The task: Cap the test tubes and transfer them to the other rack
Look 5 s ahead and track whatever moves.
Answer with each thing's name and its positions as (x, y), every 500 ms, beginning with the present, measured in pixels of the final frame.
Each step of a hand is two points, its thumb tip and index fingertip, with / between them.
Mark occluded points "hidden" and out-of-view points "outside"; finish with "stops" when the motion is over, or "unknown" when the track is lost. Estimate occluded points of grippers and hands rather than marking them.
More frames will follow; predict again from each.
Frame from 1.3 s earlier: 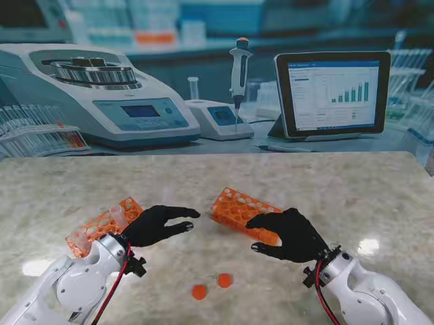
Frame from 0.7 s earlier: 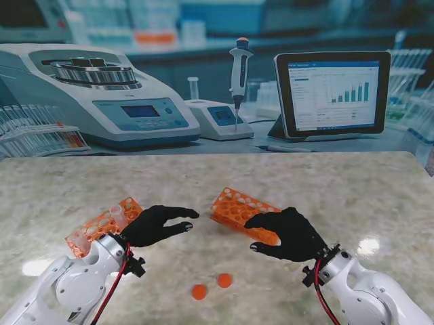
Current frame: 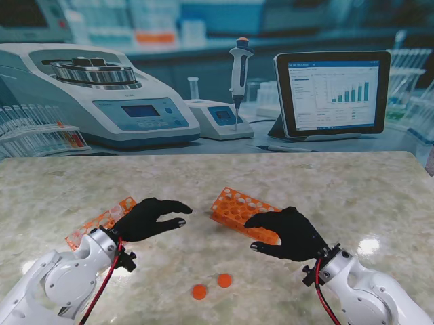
left robot hand: (184, 222)/(191, 211) (159, 220)/(165, 206) (134, 217)/(139, 202) (110, 215)/(114, 197) (97, 226)/(99, 207) (84, 238)/(84, 216) (83, 243)/(82, 221) (87, 243)/(85, 221) (92, 244)/(88, 221) (94, 244)/(90, 222) (97, 245)/(93, 223)
right robot hand: (252, 246)/(245, 225) (251, 247)/(245, 226) (250, 248)/(244, 227) (249, 248)/(243, 227) (248, 249)/(242, 228) (247, 250)/(240, 229) (246, 250)/(239, 230) stops

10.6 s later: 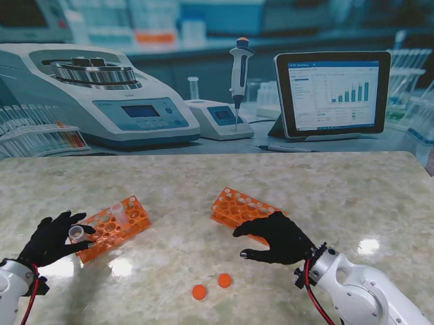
clear plastic test tube: (79, 238) (79, 236) (79, 232) (77, 230) (77, 227) (78, 224) (84, 218) (97, 214) (120, 211) (144, 206) (162, 201)
left robot hand: (94, 244)/(94, 231) (94, 242)/(94, 230) (93, 238)/(92, 227) (91, 236)/(91, 225) (91, 234)/(91, 223) (92, 231)/(92, 220) (98, 226)/(97, 217) (111, 223)/(108, 214) (135, 223)/(132, 204) (159, 218)/(150, 196) (179, 213)/(165, 190)

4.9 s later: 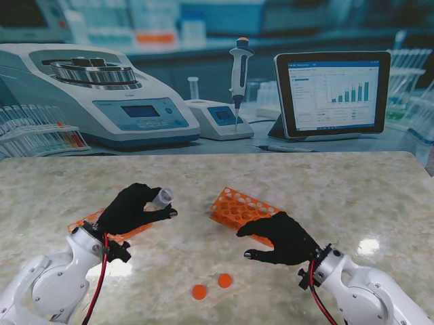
clear plastic test tube: (159, 201) (173, 200) (185, 197) (191, 202) (195, 205) (197, 206) (200, 208) (201, 210) (200, 213) (198, 213) (196, 213)
left robot hand: (176, 213)/(162, 190) (191, 211)/(176, 188) (203, 207)/(189, 186) (210, 214)/(197, 191) (214, 216)/(202, 194) (215, 217)/(203, 196) (216, 218)/(204, 197) (217, 220)/(205, 200) (216, 224)/(205, 202) (213, 225)/(202, 203) (212, 225)/(200, 204)
right robot hand: (245, 255)/(237, 235) (245, 254)/(239, 234) (246, 254)/(239, 234) (245, 255)/(238, 235) (245, 255)/(238, 235) (243, 257)/(236, 237) (241, 259)/(234, 240) (238, 265)/(229, 245) (233, 274)/(223, 254) (228, 286)/(217, 266) (225, 294)/(213, 276)

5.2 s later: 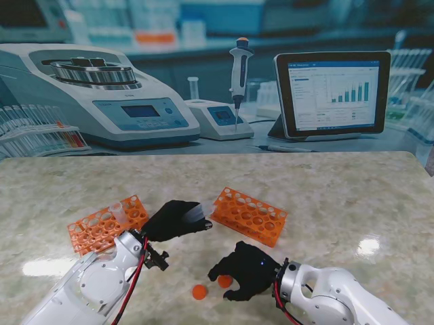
right robot hand: (224, 296)/(212, 278) (224, 298)/(211, 282) (223, 298)/(210, 283) (225, 296)/(211, 281) (227, 293)/(213, 278) (228, 291)/(216, 276) (229, 288)/(218, 276) (229, 285)/(217, 276) (229, 282)/(217, 275) stops

